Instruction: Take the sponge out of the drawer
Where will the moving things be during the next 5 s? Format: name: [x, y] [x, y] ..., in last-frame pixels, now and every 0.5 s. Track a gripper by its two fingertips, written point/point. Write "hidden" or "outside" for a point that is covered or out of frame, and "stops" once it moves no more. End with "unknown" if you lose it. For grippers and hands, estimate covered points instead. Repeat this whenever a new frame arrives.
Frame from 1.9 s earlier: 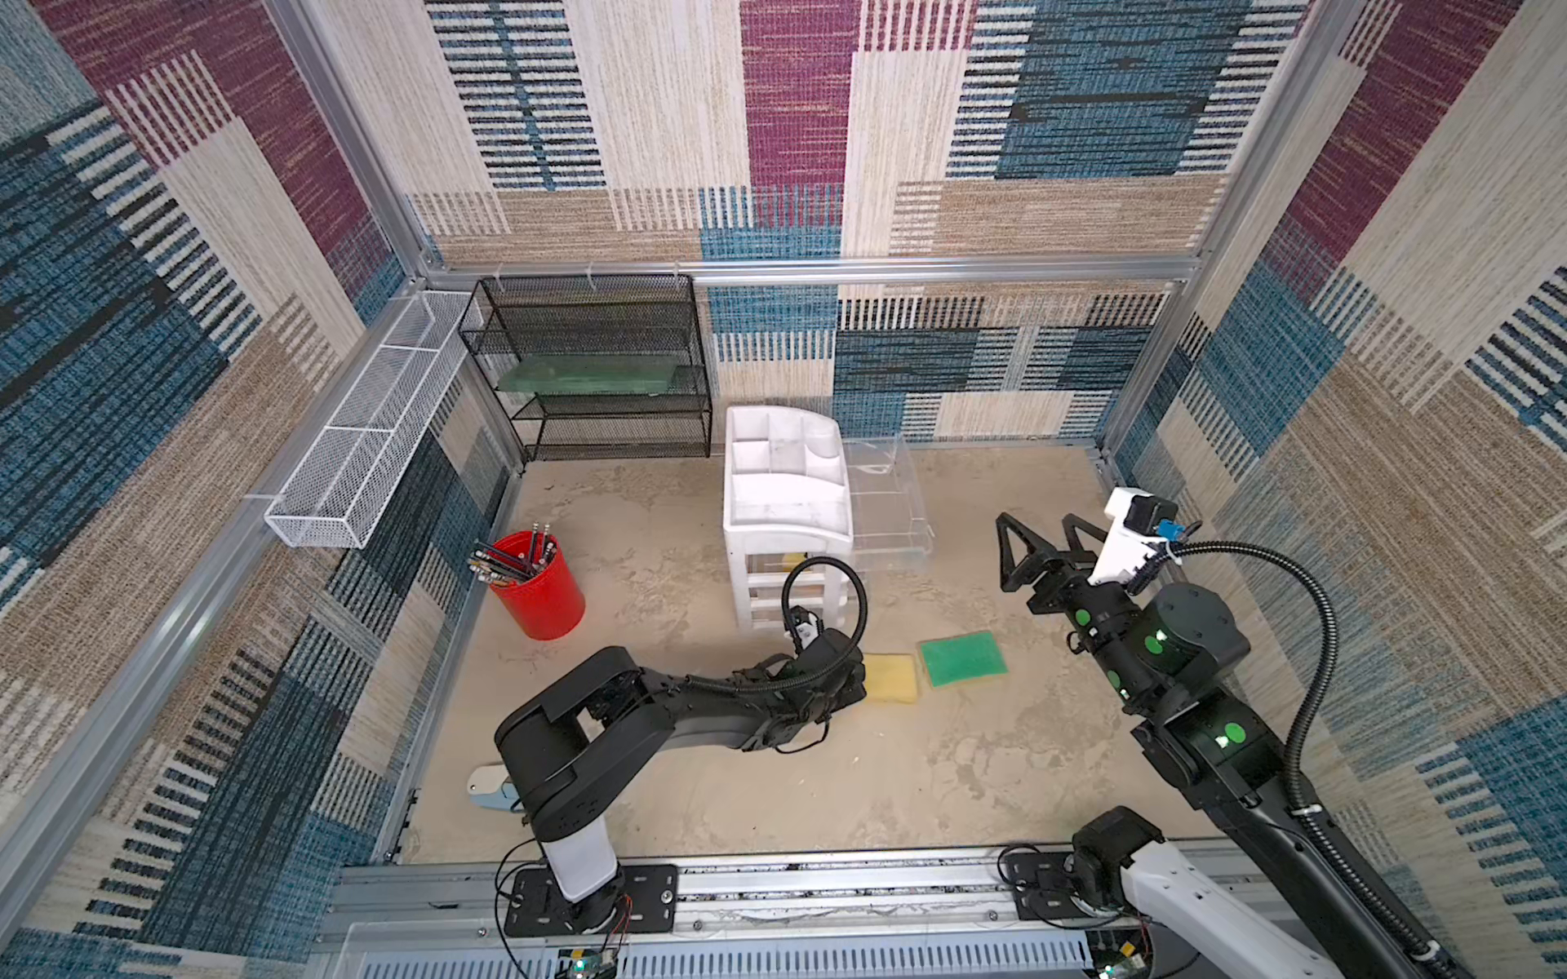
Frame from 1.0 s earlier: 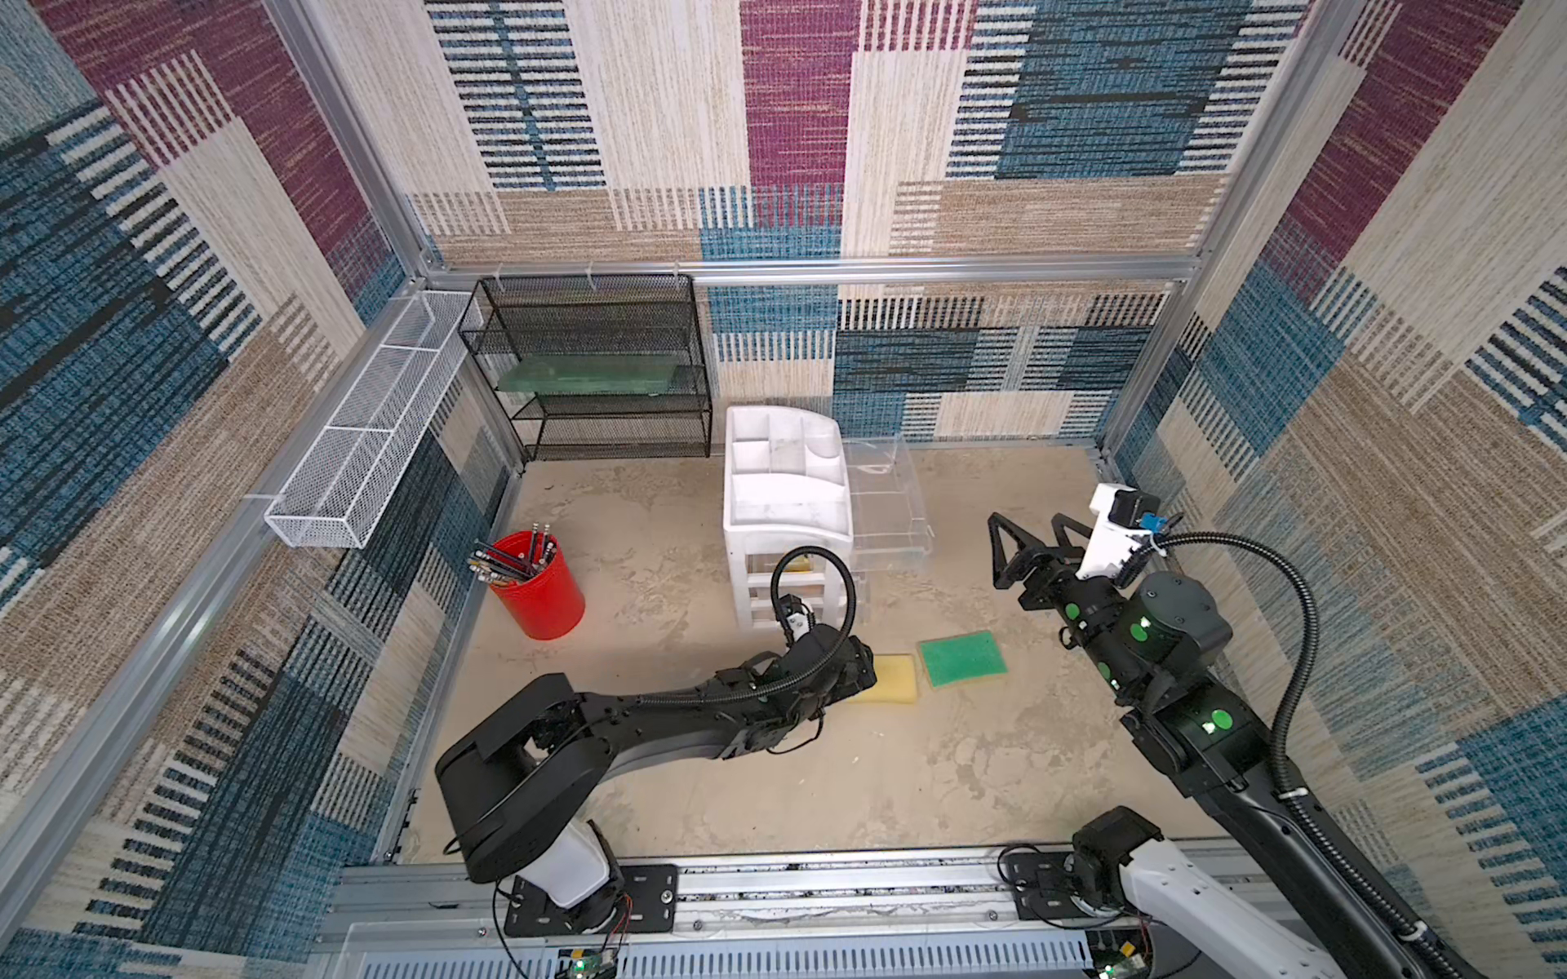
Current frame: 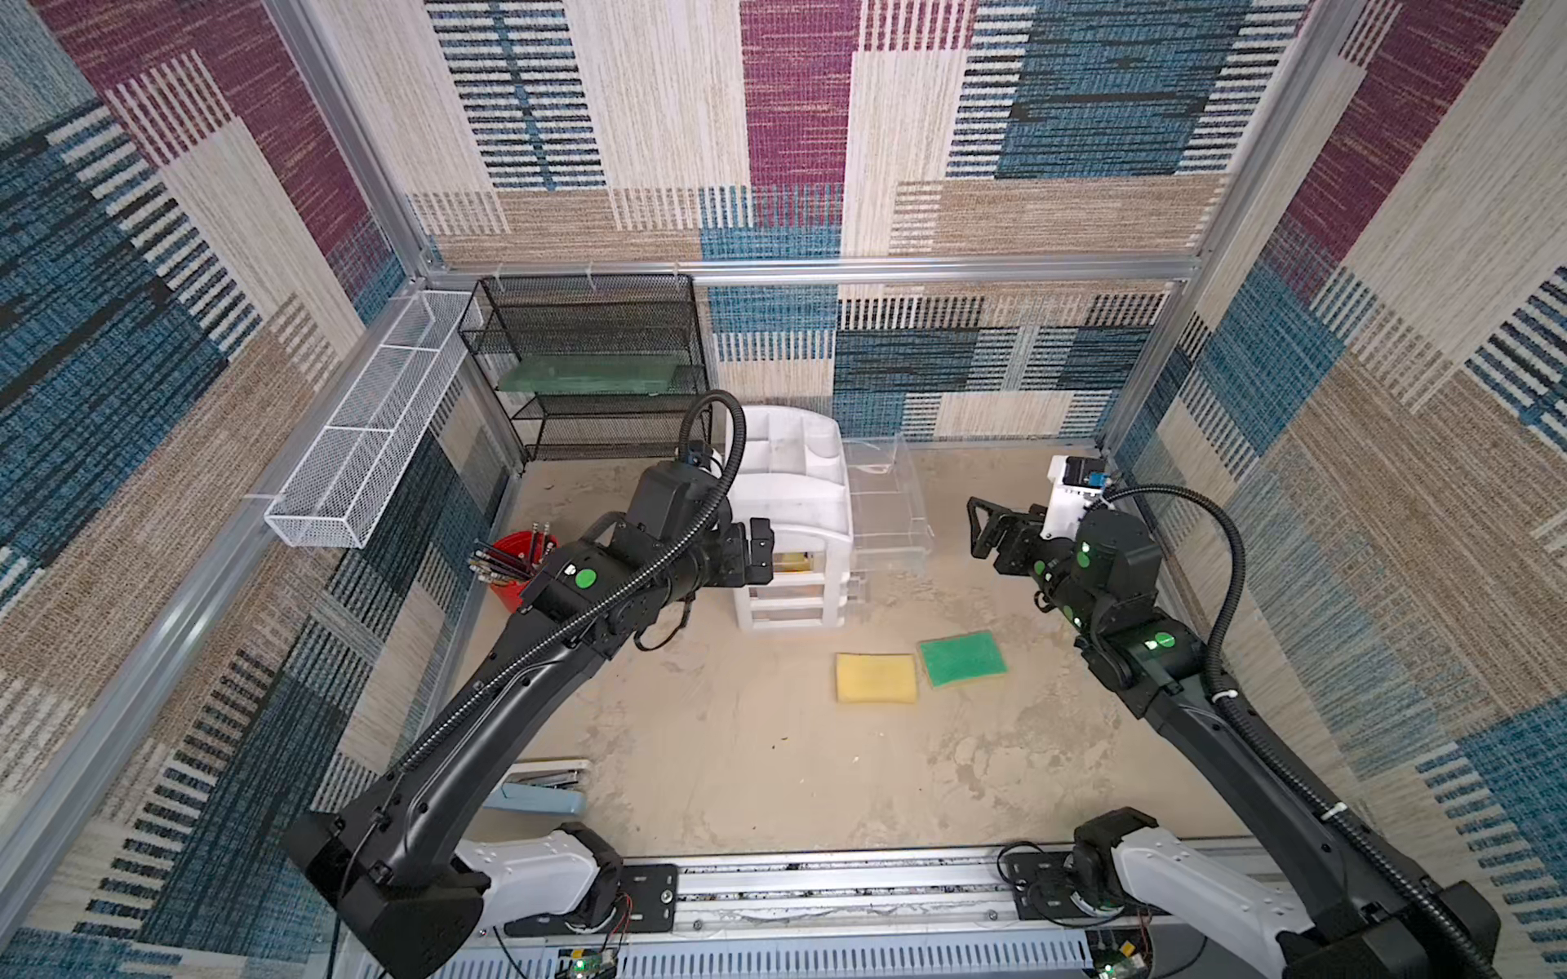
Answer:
clear plastic drawer: [879, 504] [879, 504] [879, 504] [860, 506] [820, 507] [783, 509] hidden hidden hidden hidden hidden
robot's left gripper: [699, 539]/[774, 539] [694, 560]/[751, 549] [703, 533]/[750, 520] [696, 534]/[733, 513] [705, 536]/[739, 516] [706, 536]/[742, 513] [697, 549]/[735, 518] [711, 552]/[739, 521] [717, 546]/[741, 519] [683, 545]/[715, 515] [661, 538]/[700, 510]
robot's right gripper: [972, 502]/[1031, 509] [980, 518]/[1033, 535] [954, 532]/[1003, 548] [917, 530]/[965, 541] [874, 529]/[922, 534] [832, 533]/[879, 533] [859, 508]/[911, 511] [870, 503]/[925, 508] [872, 502]/[926, 506] [877, 497]/[933, 502] [896, 507]/[947, 514]

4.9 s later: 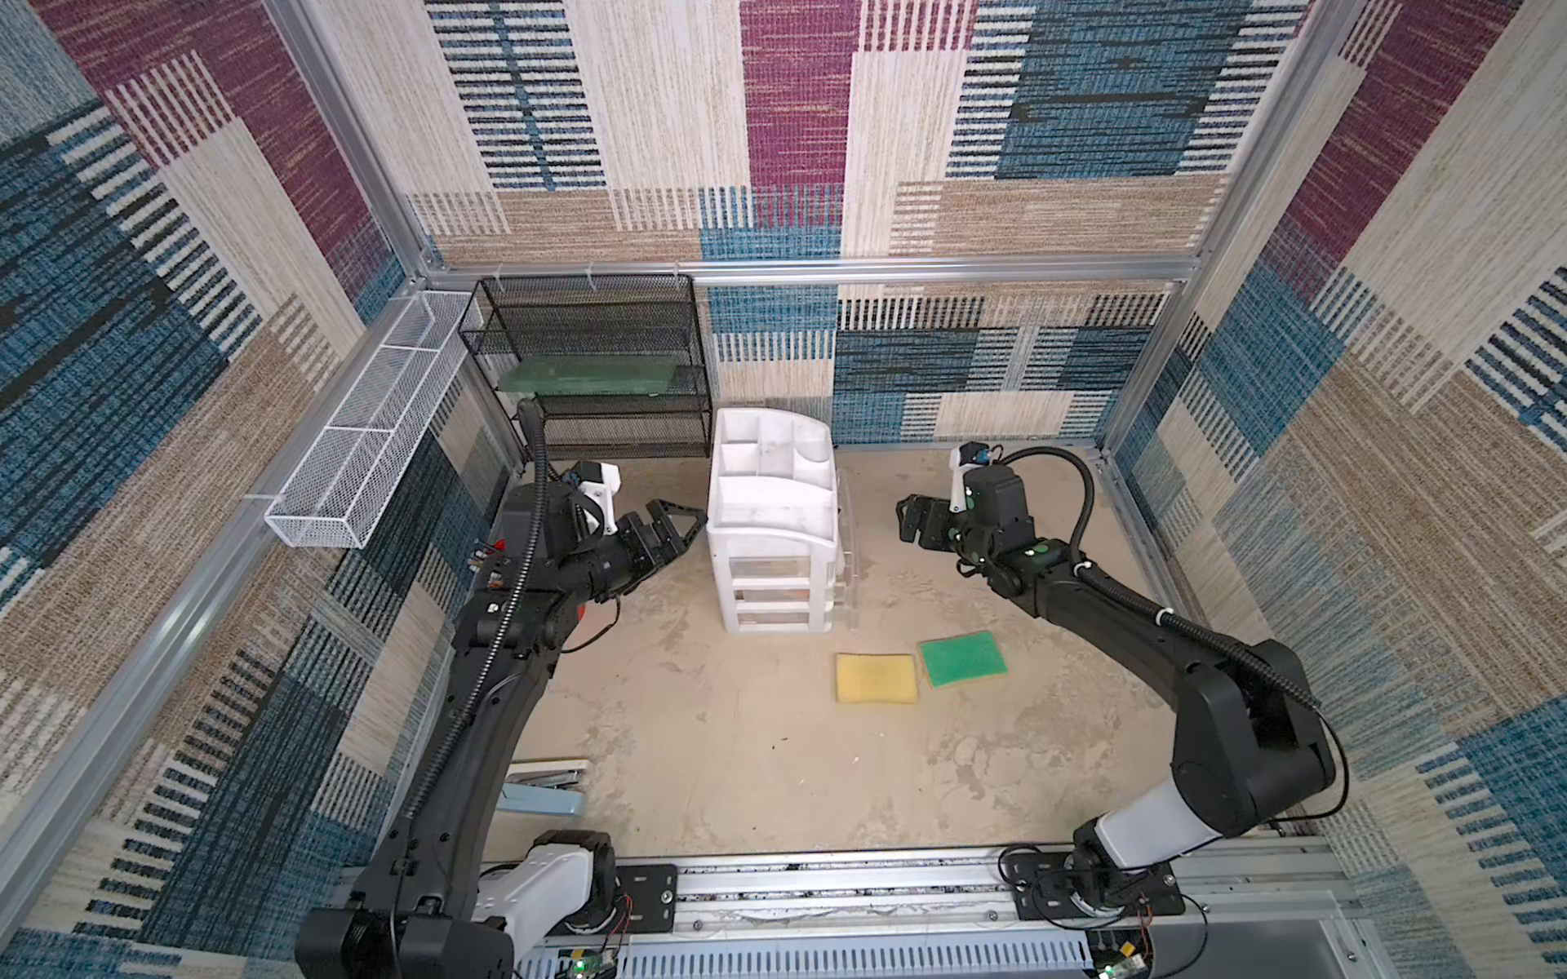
white plastic drawer organizer: [774, 519] [774, 519] [774, 519] [774, 519] [774, 521] [774, 521] [805, 518] [799, 516] [776, 519] [762, 520] [763, 521]
clear plastic drawer: hidden hidden hidden hidden hidden hidden [845, 538] [819, 535] [801, 534] [822, 530] [856, 531]
robot's right gripper: [899, 506]/[952, 513] [872, 530]/[921, 534] [853, 544]/[897, 549] [845, 525]/[885, 529] [841, 532]/[869, 534] [853, 531]/[864, 532] [904, 533]/[913, 535] [876, 522]/[885, 523] [843, 524]/[851, 524] [863, 517]/[872, 517] [898, 522]/[907, 523]

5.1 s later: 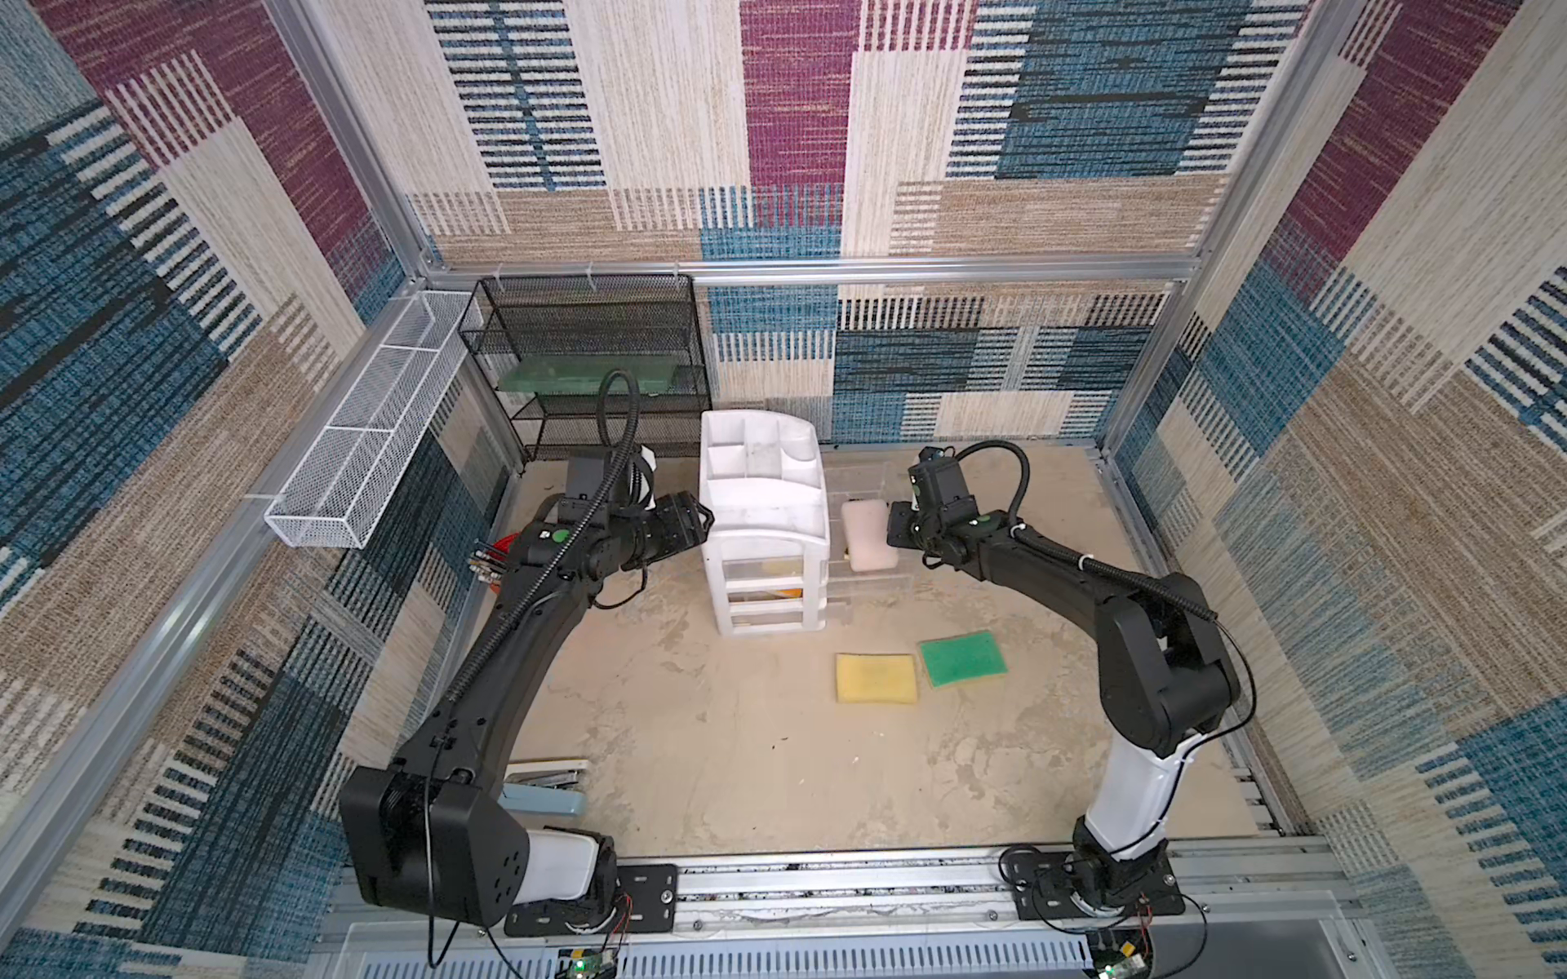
pale pink sponge: [869, 534] [869, 534] hidden hidden hidden [852, 497] [793, 525] [775, 543] [772, 548] [768, 548] [769, 576]
robot's left gripper: [673, 533]/[711, 517] [663, 531]/[703, 514] [668, 534]/[707, 517] [666, 535]/[706, 518] [661, 533]/[700, 515] [687, 519]/[717, 503] [718, 527]/[741, 509] [742, 538]/[760, 521] [763, 537]/[764, 536] [747, 534]/[749, 533] [761, 569]/[764, 568]
robot's right gripper: [896, 519]/[910, 520] [883, 490]/[918, 494] [837, 525]/[871, 521] [849, 535]/[868, 532] [861, 525]/[866, 525] [855, 509]/[861, 506] [790, 547]/[795, 539] [777, 565]/[781, 557] [781, 568]/[787, 556] [860, 519]/[924, 485] [947, 500]/[1009, 501]

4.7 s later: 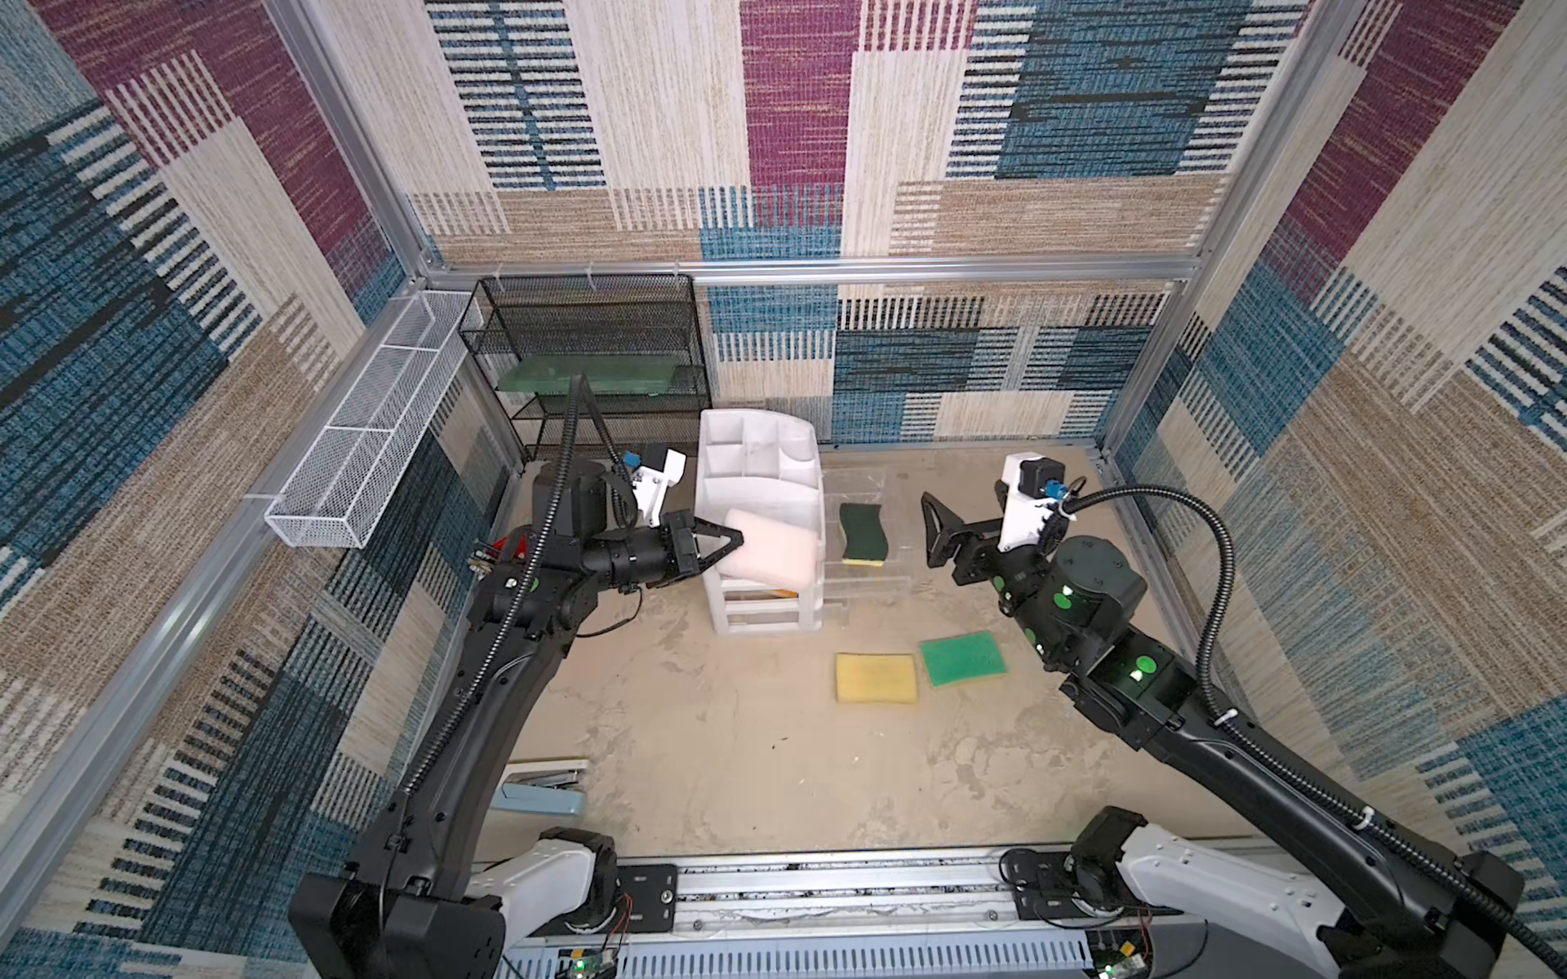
pale pink sponge: [766, 548] [770, 595] [775, 642] [782, 666] [784, 671] stops
robot's left gripper: [740, 539]/[742, 538] [759, 593]/[763, 592] [757, 640]/[761, 639] [763, 659]/[766, 658] [765, 670]/[768, 669] [762, 673]/[766, 672] [763, 678]/[766, 677] [760, 676]/[764, 675] [743, 680]/[769, 674] [719, 662]/[774, 647] [714, 589]/[779, 578]
robot's right gripper: [923, 498]/[993, 486] [952, 508]/[1012, 512] [967, 528]/[1023, 537] [978, 530]/[1033, 541] [978, 533]/[1032, 545] [975, 536]/[1030, 549] [972, 538]/[1027, 551] [972, 537]/[1026, 551] [968, 536]/[1022, 550] [958, 530]/[1013, 542] [928, 521]/[984, 531]

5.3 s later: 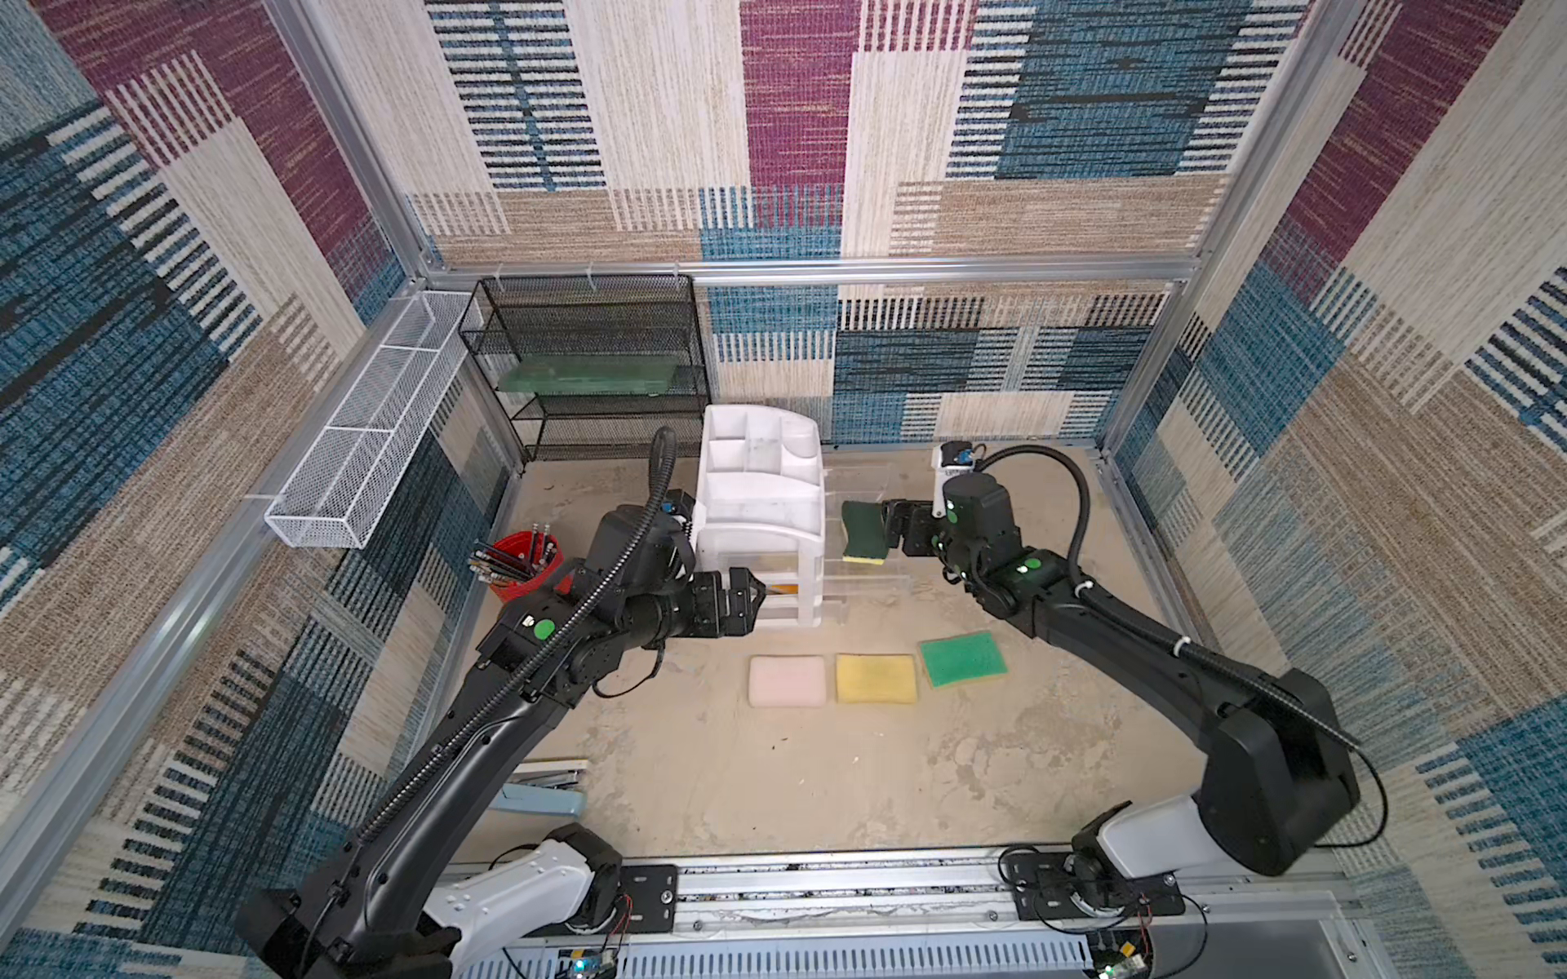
dark green and yellow sponge: [864, 531] [864, 531] [862, 531] [859, 534] [859, 542] [859, 549] [838, 596] [807, 612] [790, 604] [780, 595] [770, 595]
robot's left gripper: [693, 591]/[762, 590] [688, 599]/[750, 593] [692, 595]/[752, 589] [693, 595]/[752, 589] [693, 597]/[751, 589] [719, 597]/[770, 591] [761, 598]/[795, 598] [771, 598]/[796, 592] [787, 592]/[789, 592] [755, 579]/[757, 579] [738, 580]/[740, 580]
robot's right gripper: [883, 505]/[941, 507] [839, 522]/[895, 512] [837, 528]/[876, 519] [845, 524]/[866, 519] [860, 511]/[864, 510] [858, 514]/[863, 511] [829, 612]/[831, 608] [805, 631]/[807, 627] [797, 626]/[804, 610] [840, 556]/[894, 515] [834, 593]/[853, 566]

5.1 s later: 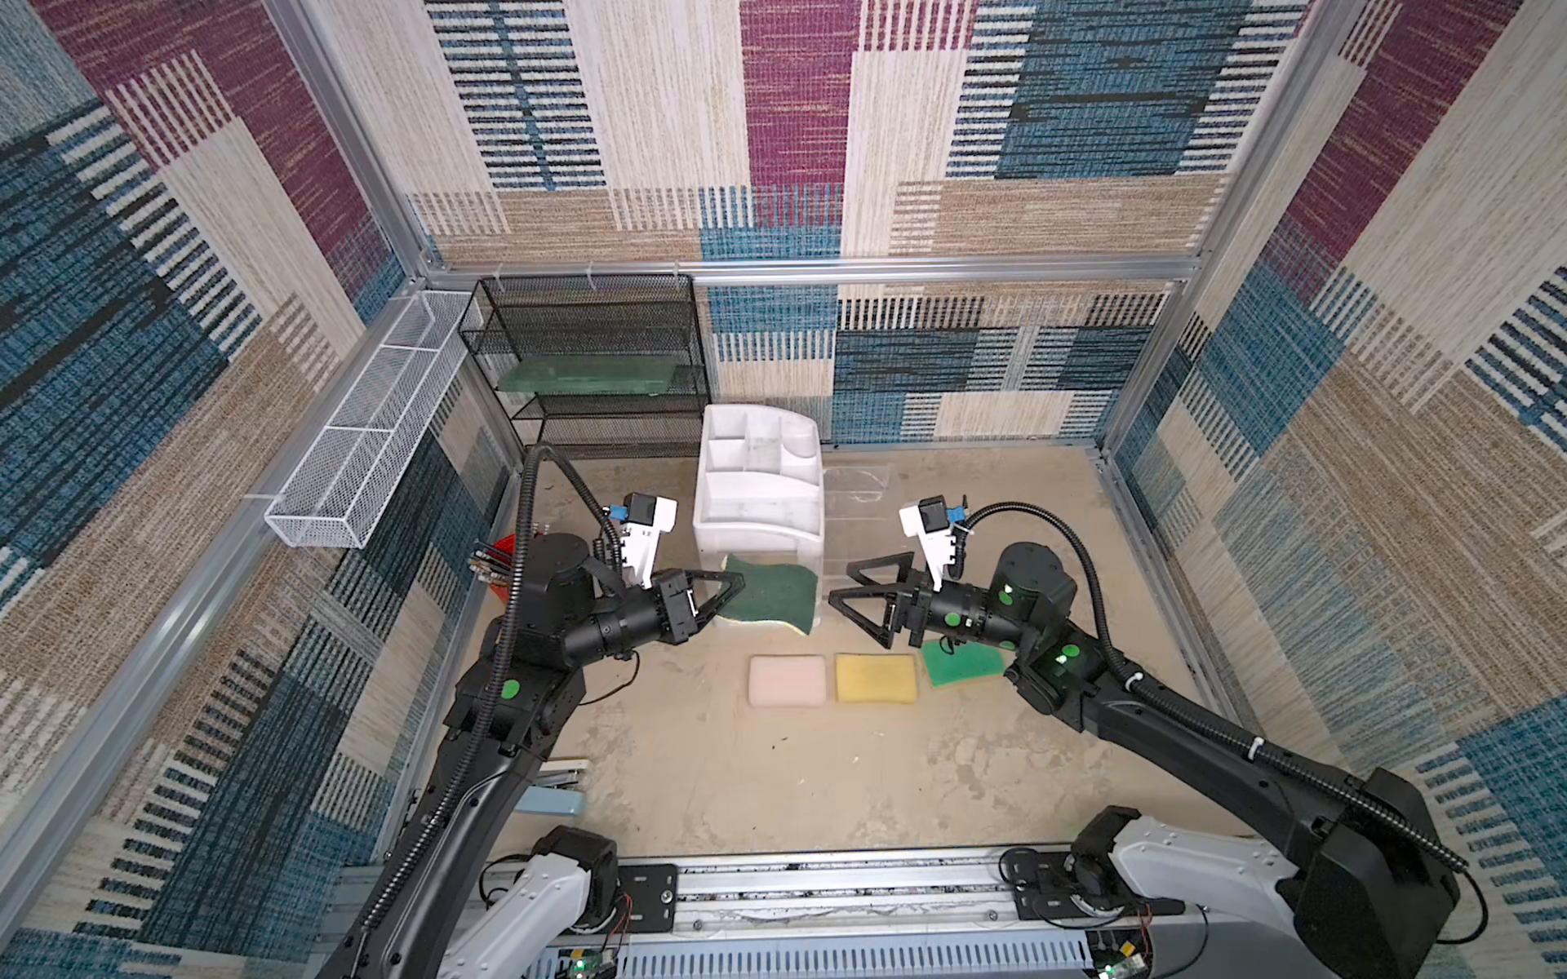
dark green and yellow sponge: [769, 595] [776, 592] [776, 592] [779, 590] [834, 618] [822, 694] [794, 744] stops
robot's left gripper: [738, 579]/[741, 579] [745, 578]/[747, 578] [746, 577]/[748, 577] [730, 574]/[762, 576] [715, 574]/[752, 570] stops
robot's right gripper: [830, 598]/[846, 571] [809, 606]/[816, 581] [798, 598]/[799, 594] [804, 590]/[805, 587] [865, 620]/[867, 618] [848, 697]/[850, 695] [812, 751]/[815, 750] [801, 753]/[804, 752] [807, 751]/[810, 750] stops

